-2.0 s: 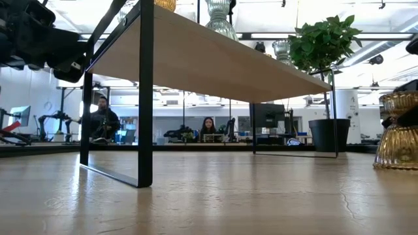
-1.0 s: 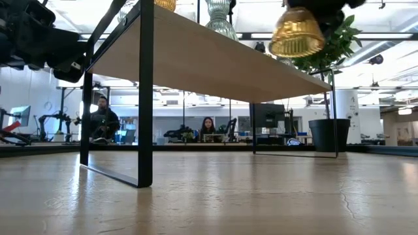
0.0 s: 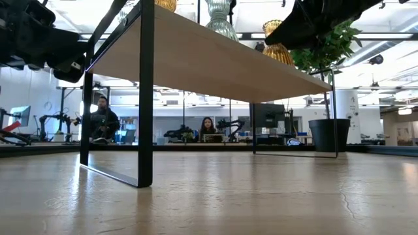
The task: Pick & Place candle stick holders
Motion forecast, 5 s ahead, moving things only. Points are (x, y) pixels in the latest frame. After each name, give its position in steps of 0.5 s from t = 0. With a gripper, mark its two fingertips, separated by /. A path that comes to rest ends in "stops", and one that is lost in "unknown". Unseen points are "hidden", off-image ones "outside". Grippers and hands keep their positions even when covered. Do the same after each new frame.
robot's right gripper: (266, 47)/(268, 51) (266, 51)/(268, 55) (267, 53)/(269, 56) (269, 56)/(271, 59) (268, 57)/(272, 62) (267, 54)/(271, 60) (261, 35)/(265, 42) outside/(267, 5) (324, 19)/(324, 20) (313, 61)/(313, 61) (300, 69)/(300, 69)

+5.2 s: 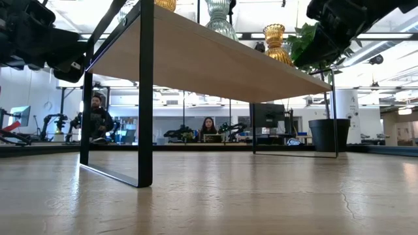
robot's right gripper: (295, 65)/(295, 65) (289, 70)/(289, 70) (316, 31)/(316, 31) outside outside (344, 31)/(344, 31) (328, 53)/(328, 53) (332, 54)/(331, 54) stops

